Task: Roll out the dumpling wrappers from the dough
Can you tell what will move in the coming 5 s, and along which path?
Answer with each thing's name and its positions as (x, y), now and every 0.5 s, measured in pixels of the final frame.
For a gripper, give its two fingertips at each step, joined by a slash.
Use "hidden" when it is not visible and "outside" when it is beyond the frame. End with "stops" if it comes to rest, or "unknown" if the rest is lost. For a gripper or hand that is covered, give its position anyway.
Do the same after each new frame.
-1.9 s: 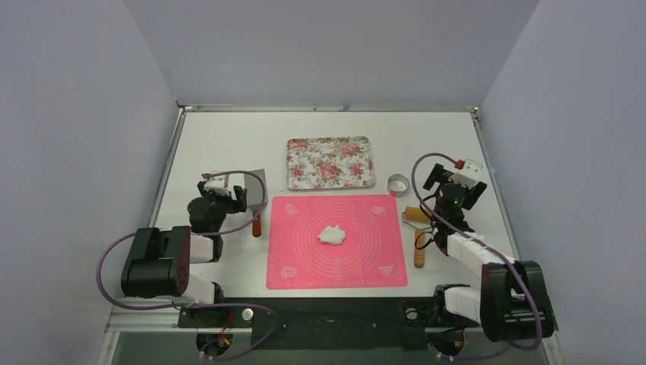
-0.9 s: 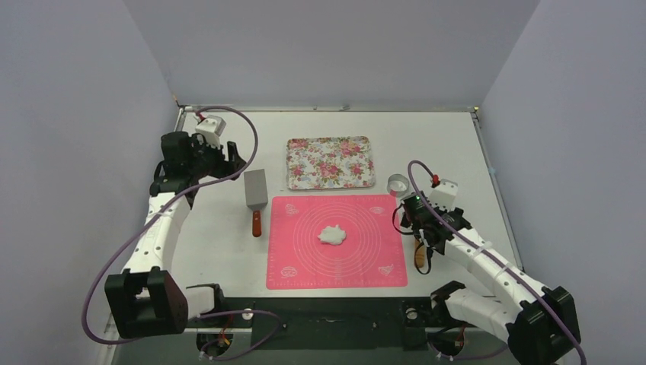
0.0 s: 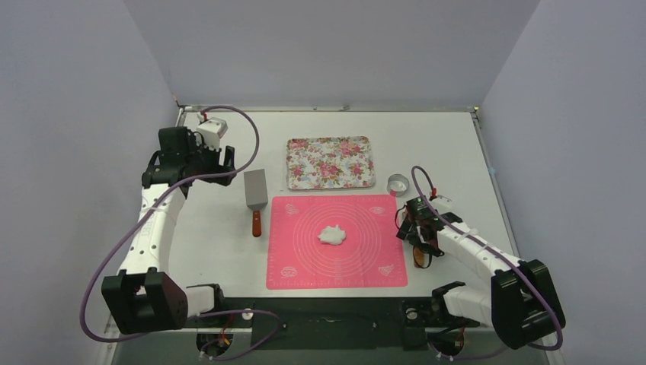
wooden dough roller: (419, 233) (418, 232) (417, 233) (413, 228) (401, 216) (382, 204) (353, 189) (337, 193) (335, 199) stops
left gripper: (219, 147)/(231, 146) (219, 146)/(231, 145) (226, 151)/(238, 150) (242, 157)/(253, 162) (272, 166)/(283, 189) (299, 182)/(306, 196) (253, 169)/(280, 179) (286, 174)/(315, 188) (306, 174)/(334, 187) (309, 176)/(335, 188) (311, 179)/(334, 192)
right gripper: (407, 236)/(432, 245) (410, 235)/(425, 241) (409, 237)/(423, 242) (405, 233)/(418, 238) (396, 221)/(406, 226) (378, 208)/(388, 214) (351, 194)/(361, 200) (337, 198)/(348, 203) (335, 202)/(345, 208) stops

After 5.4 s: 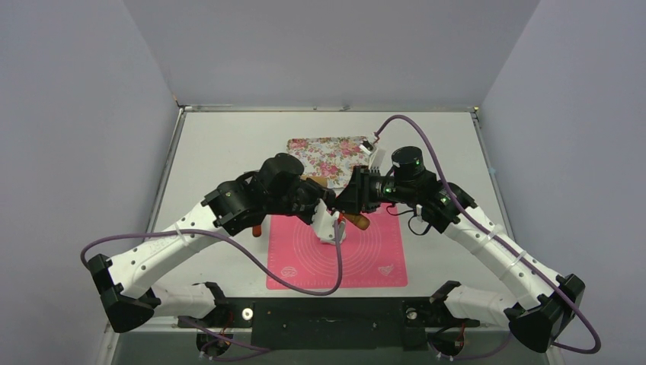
wooden dough roller: (335, 199) (332, 194) (331, 191) (332, 189) (335, 186) (335, 183) (334, 181) (335, 181) (337, 178) (337, 178) (344, 182)
left gripper: (313, 181)/(334, 195) (325, 181)/(332, 199) (328, 183)/(329, 201) (327, 185)/(326, 201) (329, 185)/(328, 201) (329, 181)/(329, 198) (329, 179)/(328, 195) (330, 179)/(330, 195) (329, 177)/(331, 192) (326, 176)/(327, 191) (320, 177)/(324, 192)
right gripper: (335, 203)/(345, 209) (339, 194)/(350, 210) (353, 179)/(356, 201) (381, 160)/(361, 188) (353, 162)/(346, 189) (351, 164)/(344, 187) (350, 164)/(342, 186) (344, 164)/(340, 180) (342, 164)/(339, 175) (340, 167)/(339, 176) (346, 172)/(348, 181)

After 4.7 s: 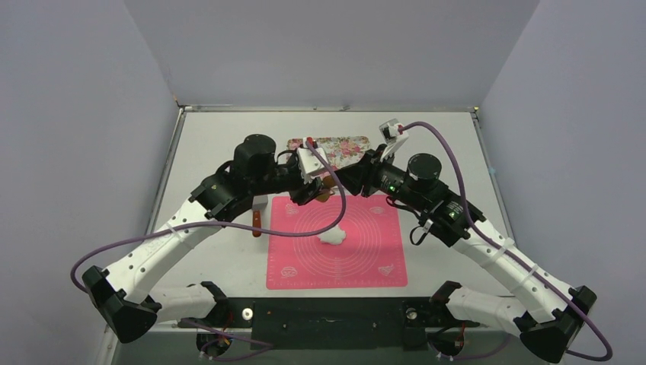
wooden dough roller: (337, 179) (350, 184) (344, 218) (339, 221) (333, 218) (334, 212) (333, 215) (330, 222) (330, 226) stops
left gripper: (324, 177)/(325, 193) (317, 177)/(322, 191) (255, 157)/(265, 165) (235, 183)/(245, 187) (233, 175)/(244, 177) (233, 175)/(244, 177) (235, 176)/(246, 178) (238, 177)/(249, 179) (241, 179)/(252, 181) (243, 181)/(254, 183) (258, 186)/(269, 192)
right gripper: (338, 169)/(338, 177) (353, 174)/(357, 184) (342, 209)/(350, 213) (335, 213)/(344, 215) (327, 211)/(336, 212) (328, 208)/(337, 210) (327, 210)/(336, 213) (325, 216)/(334, 219) (325, 219)/(334, 221) stops

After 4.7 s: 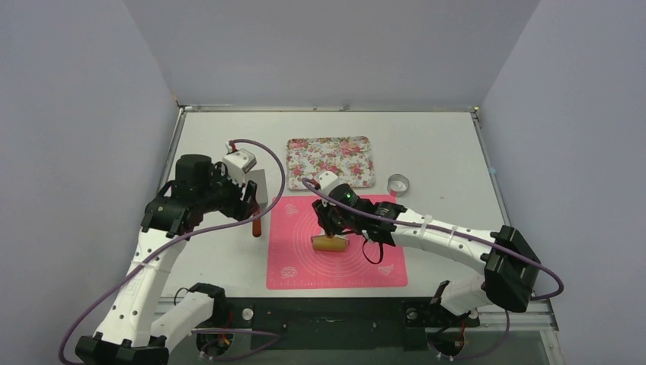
wooden dough roller: (329, 232) (333, 226) (337, 220) (334, 227) (334, 227) (339, 221) (335, 225) (336, 217) (334, 213) (332, 221) (335, 219)
left gripper: (244, 182)/(255, 185) (271, 189)/(281, 198) (298, 195)/(306, 212) (304, 197)/(311, 216) (301, 197)/(309, 215) (277, 185)/(290, 202) (254, 181)/(263, 195) (228, 162)/(240, 163) (228, 168)/(241, 168) stops
right gripper: (324, 224)/(334, 225) (329, 219)/(339, 221) (334, 215)/(343, 217) (330, 220)/(339, 221) (330, 220)/(339, 221) (334, 213)/(343, 214) (329, 215)/(338, 216) (330, 205)/(340, 207) stops

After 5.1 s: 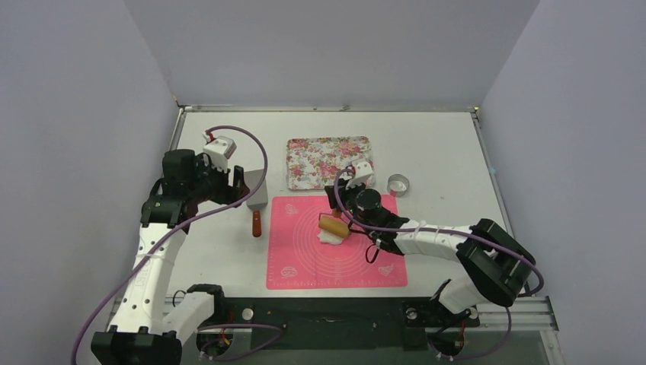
right gripper: (333, 205)/(342, 208) (331, 205)/(341, 208) (329, 207)/(338, 211) (333, 205)/(342, 209) (327, 211)/(336, 215) (330, 209)/(339, 213) (336, 205)/(345, 209) (332, 208)/(341, 212) (328, 211)/(338, 215) stops

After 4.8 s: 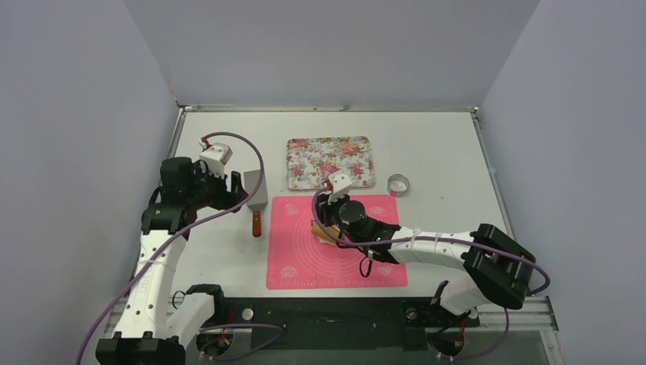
wooden dough roller: (329, 223) (329, 223) (334, 219) (334, 218) (330, 222) (334, 219) (335, 218) (329, 222) (334, 218) (331, 222) (339, 215)

